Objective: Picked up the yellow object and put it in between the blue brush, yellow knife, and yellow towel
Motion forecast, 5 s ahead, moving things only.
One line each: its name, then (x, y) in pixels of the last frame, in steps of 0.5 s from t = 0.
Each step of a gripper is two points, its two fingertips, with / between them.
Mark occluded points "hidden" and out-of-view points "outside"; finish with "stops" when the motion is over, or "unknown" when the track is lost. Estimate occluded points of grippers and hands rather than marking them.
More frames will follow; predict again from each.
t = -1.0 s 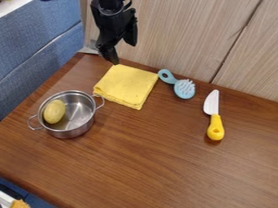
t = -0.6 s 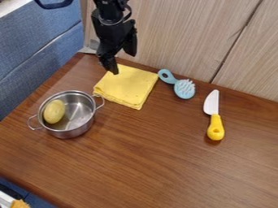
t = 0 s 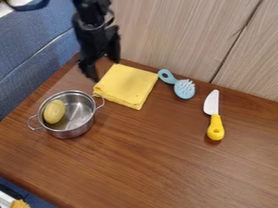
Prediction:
yellow potato: (54, 112) (54, 112) (54, 112) (54, 113) (57, 113) (63, 110) (68, 107) (94, 90) (136, 89) (161, 98) (164, 96)
black robot gripper: (96, 81)/(117, 62) (53, 101)/(77, 84) (33, 112)/(57, 96) (40, 118)/(65, 104) (51, 124)/(74, 114) (60, 125)/(79, 117) (65, 121)/(83, 112) (92, 105)/(110, 95) (134, 105)/(152, 95) (159, 113)/(176, 105) (162, 116)/(181, 107)

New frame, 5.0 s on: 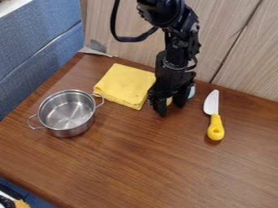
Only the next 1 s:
black robot gripper: (162, 116)/(181, 107) (156, 114)/(180, 104) (156, 89)/(182, 75)

